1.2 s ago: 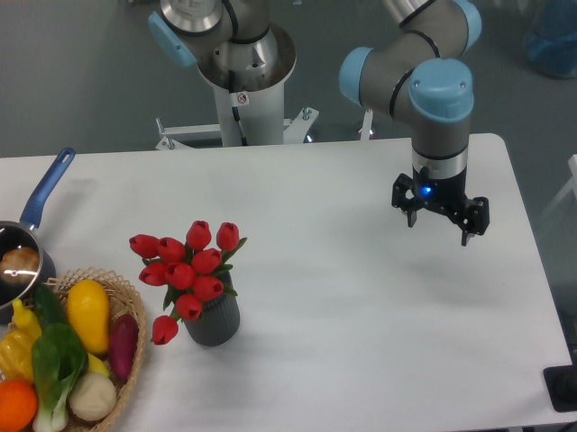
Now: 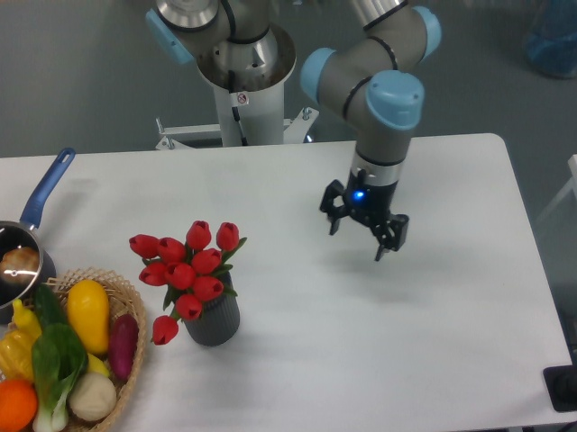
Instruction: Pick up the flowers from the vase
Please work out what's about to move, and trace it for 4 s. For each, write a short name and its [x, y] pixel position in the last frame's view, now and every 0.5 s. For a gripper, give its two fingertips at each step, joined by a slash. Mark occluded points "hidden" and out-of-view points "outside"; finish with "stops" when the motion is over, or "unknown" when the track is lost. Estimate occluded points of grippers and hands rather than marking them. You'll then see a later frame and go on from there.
bouquet of red tulips: [188, 277] [188, 277] [188, 277] [188, 277] [185, 276] [185, 273] [191, 258] [209, 219] [245, 172]
dark grey ribbed vase: [206, 301] [206, 301] [206, 301] [206, 301] [206, 301] [203, 295] [200, 287] stops
gripper: [375, 255]/[333, 232] [321, 261]/[279, 235] [265, 271]/[223, 238] [226, 273]/[185, 234] [205, 274]/[186, 255] [198, 258]/[198, 258] [188, 241]/[188, 241] [208, 200]/[208, 200] [249, 163]/[249, 163]

